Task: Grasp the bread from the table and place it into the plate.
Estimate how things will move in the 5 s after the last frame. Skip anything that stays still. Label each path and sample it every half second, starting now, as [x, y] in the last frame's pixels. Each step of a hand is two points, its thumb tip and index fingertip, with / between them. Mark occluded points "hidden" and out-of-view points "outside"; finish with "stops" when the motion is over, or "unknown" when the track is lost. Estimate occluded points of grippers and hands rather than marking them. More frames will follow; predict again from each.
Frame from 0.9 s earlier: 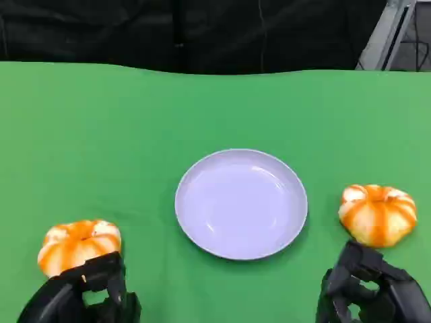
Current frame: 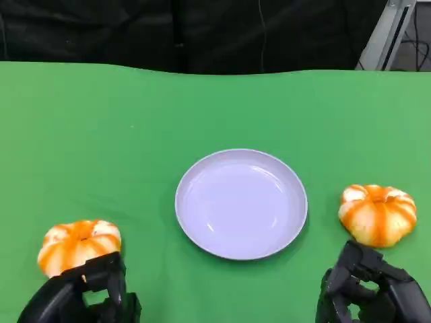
orange-striped round bread: [79, 254] [79, 254] [79, 254] [79, 254] [79, 254] [79, 254] [80, 253] [82, 252] [89, 247] [105, 224] [152, 195]
left black robot hand: [116, 276]/[121, 265] [106, 276]/[110, 241] [97, 277]/[99, 217] [90, 278]/[91, 200] [93, 284]/[96, 210] [94, 292]/[97, 222] [93, 295]/[96, 231] [93, 285]/[98, 230] [101, 275]/[103, 229] [116, 253]/[115, 208] [162, 226]/[162, 180]

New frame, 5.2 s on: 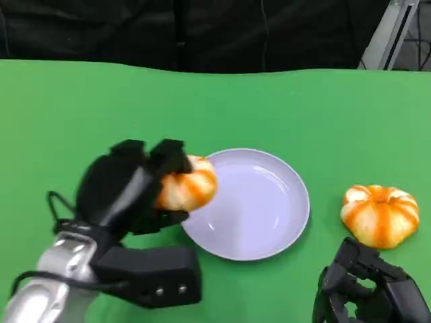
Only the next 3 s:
orange-striped round bread: [179, 184] [211, 184] [234, 193] [238, 219] stops
left black robot hand: [187, 215]/[189, 170] [219, 213]/[223, 170] [236, 223]/[247, 179] [218, 230]/[249, 160] [185, 245]/[208, 204] [153, 260]/[166, 248] [113, 282]/[120, 276]

